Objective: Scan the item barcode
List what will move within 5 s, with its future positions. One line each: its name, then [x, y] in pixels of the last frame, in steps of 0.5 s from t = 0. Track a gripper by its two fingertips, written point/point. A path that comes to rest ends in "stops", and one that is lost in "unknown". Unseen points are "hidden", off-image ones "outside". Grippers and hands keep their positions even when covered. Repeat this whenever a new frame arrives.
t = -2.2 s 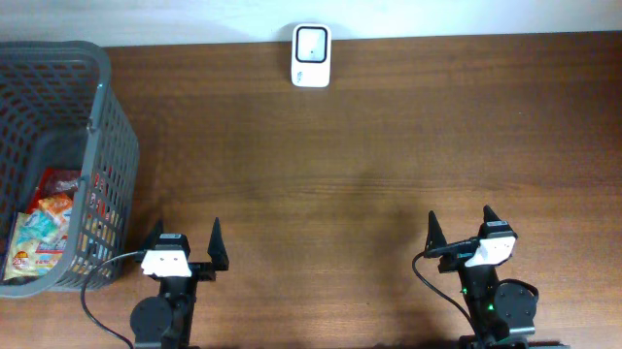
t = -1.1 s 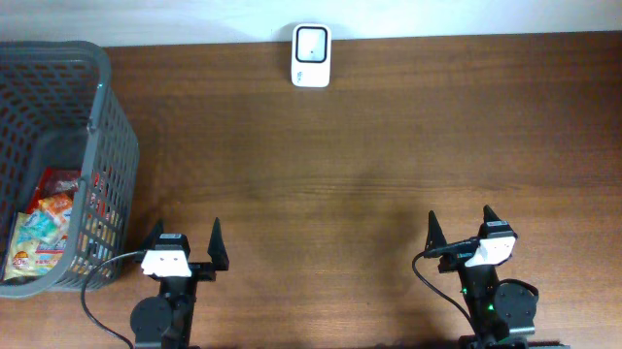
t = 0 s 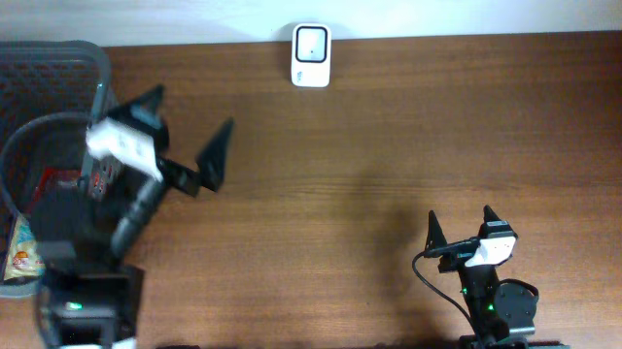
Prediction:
orange tissue pack: hidden [55, 208] [56, 205] [131, 181] [225, 151] [319, 121] [349, 127] [364, 142] stops
left gripper: [161, 86]/[231, 119] outside [56, 194]/[70, 186] [131, 168]/[139, 168] [224, 136]/[225, 145] [317, 103]/[311, 123] [347, 95]/[341, 117] [362, 92]/[358, 114] [12, 92]/[29, 102] [47, 194]/[43, 213] [47, 208]/[35, 229]

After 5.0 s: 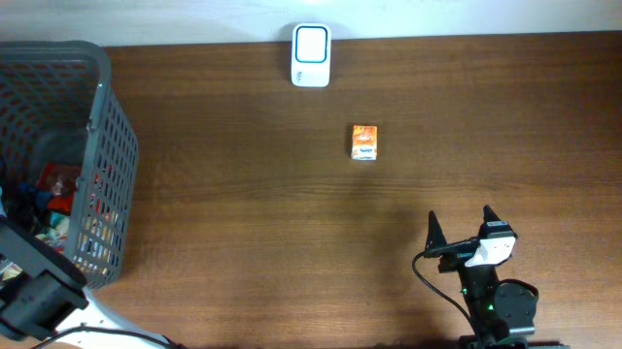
orange tissue pack: [364, 142] [364, 142] [364, 142] [366, 143] [372, 144] [377, 146] [380, 146] [380, 146] [380, 146] [384, 146] [388, 146]
teal tissue pack: [47, 224] [111, 123] [282, 100] [332, 144] [340, 146] [347, 148] [352, 149] [352, 149] [352, 149] [358, 151] [364, 152]
red Hacks candy bag: [60, 189] [58, 189] [58, 189] [58, 189] [58, 189] [58, 189] [67, 166] [88, 107] [110, 48] [190, 84] [269, 120]
left gripper: [47, 208]/[35, 229] [104, 109]/[97, 135] [280, 88]/[272, 109] [304, 138]/[288, 146] [205, 145]/[188, 159] [106, 151]/[89, 172] [58, 138]/[43, 162] [87, 96]/[78, 117] [117, 53]/[113, 73] [164, 45]/[161, 68] [211, 36]/[210, 62]

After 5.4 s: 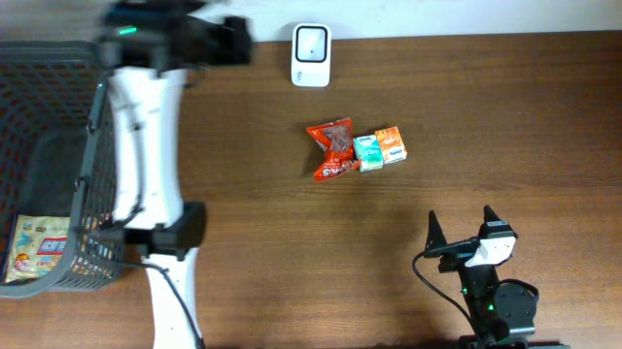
yellow snack bag: [41, 248] [41, 248] [41, 248] [36, 189] [30, 130] [216, 138] [273, 164] [279, 164] [282, 161] [277, 159] [273, 157]
left gripper: [249, 29]/[249, 58] [15, 102]/[10, 126] [66, 204]/[51, 213] [38, 171]/[28, 182] [10, 137]/[6, 150] [219, 121]/[204, 123] [292, 155]/[276, 157] [311, 134]/[293, 134] [336, 136]/[321, 134] [342, 139]/[326, 138] [349, 143]/[331, 143]

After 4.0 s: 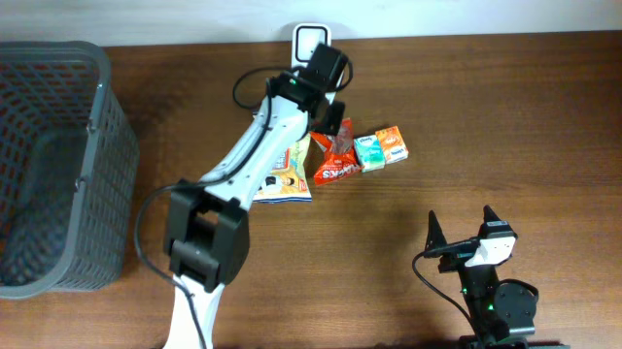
orange tissue pack: [391, 145] [391, 145] [391, 145] [391, 145] [391, 145] [390, 144] [388, 142] [405, 142] [328, 141] [310, 130] [316, 26]
left gripper: [336, 136]/[321, 134] [342, 139]/[326, 138] [349, 143]/[331, 143] [287, 89]/[284, 108] [271, 76]/[272, 99] stops
right gripper: [431, 211]/[487, 206] [431, 211]/[487, 206] [431, 211]/[487, 206] [423, 213]/[476, 202] [399, 180]/[441, 161] [392, 153]/[391, 129] [392, 155]/[393, 135] [412, 152]/[414, 145] [335, 148]/[339, 142] [319, 140]/[323, 132] [316, 35]/[326, 27]

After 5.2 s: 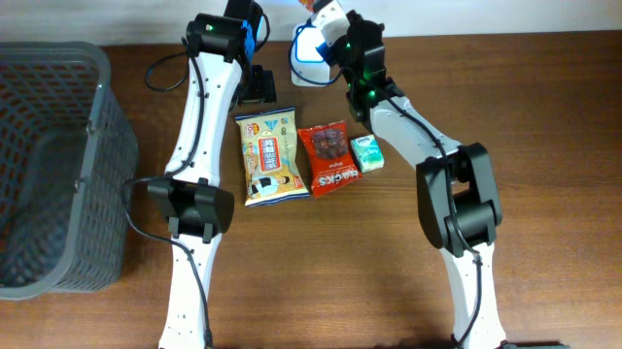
orange tissue pack: [311, 2] hidden hidden [614, 171] [617, 178] stops
teal tissue pack: [368, 153] [368, 153] [368, 153] [368, 153] [357, 142] [338, 107] [333, 61] [328, 15] hidden hidden hidden
red Hacks candy bag: [329, 158] [329, 158] [329, 158] [329, 158] [322, 158] [312, 157] stops
right gripper: [312, 10]/[322, 3] [385, 8]/[398, 4] [521, 106]/[535, 101] [506, 159]/[517, 150] [356, 141]/[360, 130] [343, 111]/[347, 102] [334, 67]/[340, 58] [326, 24]/[333, 14] [473, 15]/[485, 7] [499, 45]/[510, 34] [442, 100]/[450, 85]

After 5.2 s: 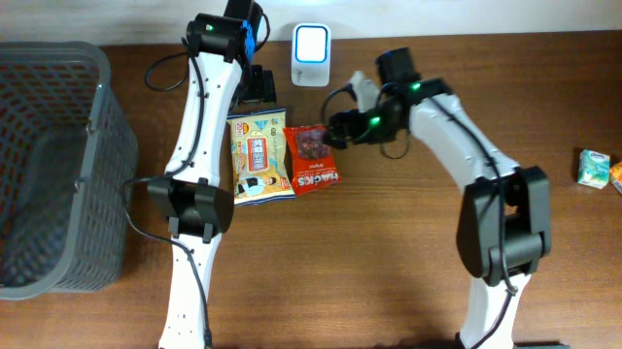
red Hacks candy bag: [312, 157] [312, 157] [420, 85] [322, 150] [361, 145] [378, 140] [377, 137] [376, 146] [377, 153] [378, 148] [370, 153]
right gripper: [325, 143]/[329, 123] [317, 158]/[319, 138] [413, 89]/[425, 80] [325, 158]/[335, 155] [361, 150]/[375, 151] [371, 147]/[382, 142] [370, 141]/[381, 134] [368, 143]/[385, 144] [361, 155]/[377, 151] [386, 139]/[391, 126] [381, 151]/[387, 137]

